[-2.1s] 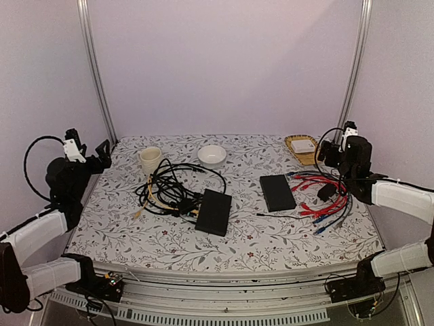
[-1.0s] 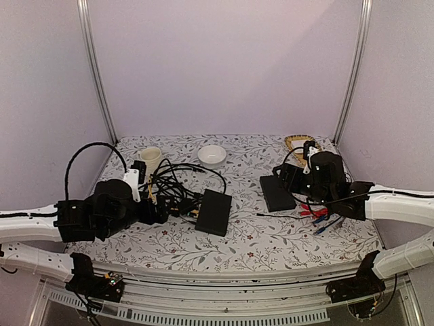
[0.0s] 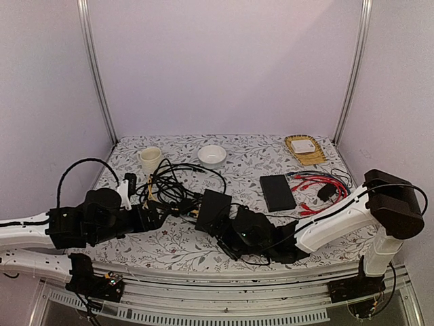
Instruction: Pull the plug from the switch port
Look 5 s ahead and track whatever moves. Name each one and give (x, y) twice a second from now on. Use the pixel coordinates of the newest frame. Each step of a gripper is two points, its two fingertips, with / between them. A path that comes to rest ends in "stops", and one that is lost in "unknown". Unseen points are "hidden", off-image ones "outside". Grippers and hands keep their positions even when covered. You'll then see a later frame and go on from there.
robot's left gripper: (150, 213)/(171, 209) (149, 218)/(169, 212) (166, 226)/(182, 221) (179, 224)/(191, 220) (185, 225)/(195, 219) (187, 222)/(195, 217) (188, 224)/(195, 218) (189, 226)/(196, 221) (192, 223)/(197, 219) (194, 221)/(196, 219) (195, 220)/(196, 219)
robot's right gripper: (203, 223)/(219, 241) (200, 223)/(211, 243) (204, 223)/(222, 240) (201, 207)/(214, 210) (204, 206)/(208, 206) (199, 205)/(202, 205) (200, 210)/(203, 210) (202, 209)/(205, 209) (201, 208)/(203, 208) stops

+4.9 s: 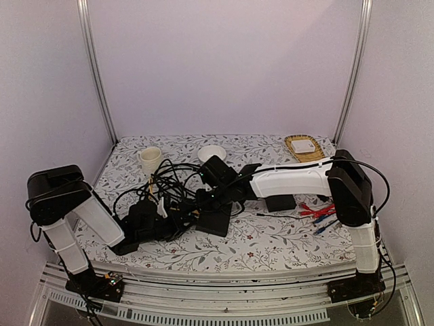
robot's right gripper: (200, 207)/(203, 207) (198, 201)/(207, 201) (202, 202)/(211, 201) (204, 202)/(213, 200) (201, 203)/(211, 201) (201, 202)/(212, 199) (204, 198)/(216, 196) (203, 199)/(215, 196) (201, 202)/(214, 199) stops

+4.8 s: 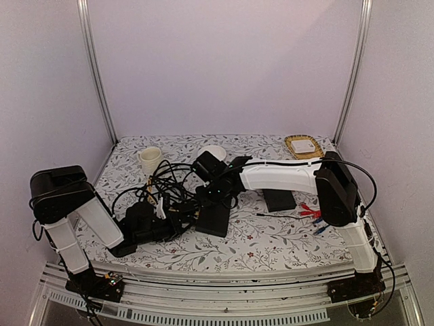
robot's left gripper: (194, 220)/(194, 220) (191, 218)/(191, 218) (188, 218)/(188, 218) (184, 220)/(185, 219) (187, 217)/(188, 216) (191, 216)/(191, 215) (192, 216)/(193, 215) (192, 216)/(193, 215) (190, 216)/(191, 216) (189, 216)/(189, 216) (183, 208)/(184, 207)
robot's right gripper: (202, 205)/(215, 201) (202, 203)/(214, 200) (202, 202)/(215, 199) (212, 206)/(224, 203) (215, 208)/(230, 204) (204, 216)/(220, 210) (194, 211)/(210, 206) (196, 212)/(212, 207) (197, 214)/(213, 208) (196, 214)/(212, 208) (209, 215)/(225, 209)

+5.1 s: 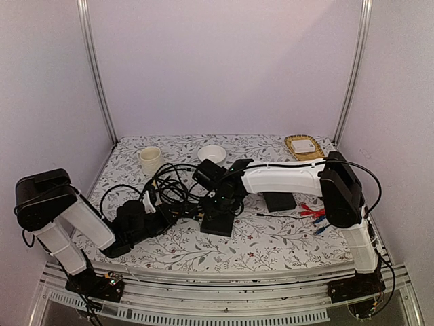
robot's left gripper: (182, 208)/(183, 207) (170, 210)/(171, 209) (171, 216)/(178, 214) (179, 204)/(194, 204) (184, 205)/(202, 208) (184, 200)/(203, 207) (182, 200)/(200, 210) (182, 201)/(200, 211) (182, 202)/(199, 212) (189, 206)/(196, 210) (187, 205)/(196, 209)
robot's right gripper: (210, 215)/(226, 209) (211, 215)/(228, 209) (211, 216)/(229, 209) (216, 209)/(234, 201) (220, 206)/(238, 198) (223, 203)/(241, 195) (223, 203)/(241, 196) (223, 202)/(241, 195) stops

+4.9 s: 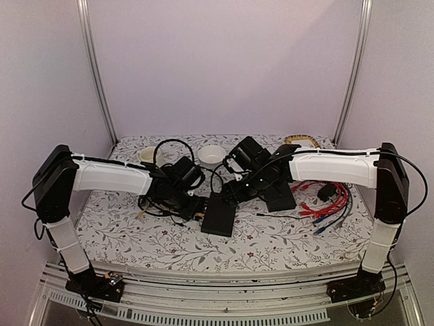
black power adapter with thin cord: (184, 213) (181, 206) (172, 192) (145, 180) (119, 187) (108, 203) (116, 208) stops
robot's left gripper: (188, 206)/(196, 210) (185, 194)/(194, 196) (168, 167)/(178, 167) (148, 139)/(157, 136) (113, 148)/(122, 142) (100, 177)/(108, 173) (114, 186)/(122, 182) (117, 189)/(125, 184) (114, 185)/(127, 175) (142, 184)/(155, 173) (174, 223)/(188, 214)
robot's right gripper: (225, 200)/(243, 193) (229, 194)/(247, 188) (229, 193)/(247, 187) (228, 193)/(246, 187) (227, 194)/(245, 188) (226, 195)/(244, 189) (228, 200)/(246, 193) (230, 201)/(248, 194) (229, 201)/(247, 195) (224, 205)/(241, 203) (223, 202)/(241, 204)

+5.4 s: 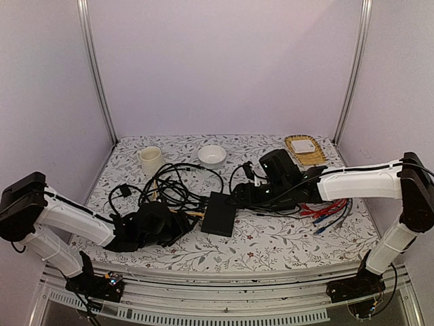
black network switch: (219, 215) (219, 215) (219, 215) (219, 215) (222, 214) (225, 214) (228, 213) (230, 209) (225, 206) (220, 205) (219, 206)
yellow ethernet cable: (164, 204) (164, 204) (164, 204) (164, 204) (167, 203) (169, 202) (172, 201) (174, 199) (170, 197) (166, 197) (165, 198)
robot's left gripper: (184, 230)/(197, 220) (192, 227)/(201, 215) (198, 221)/(203, 211) (202, 219)/(206, 210) (206, 219)/(210, 214) (208, 217)/(210, 214) (211, 214)/(213, 212) (214, 209)/(215, 207) (210, 207)/(211, 204) (203, 206)/(204, 203) (202, 208)/(203, 204)
robot's right gripper: (226, 202)/(243, 205) (226, 199)/(243, 203) (230, 200)/(246, 203) (232, 202)/(248, 204) (233, 201)/(249, 203) (233, 201)/(249, 203) (232, 203)/(247, 205) (233, 216)/(247, 220) (236, 224)/(248, 229) (236, 233)/(247, 240) (219, 228)/(227, 241)

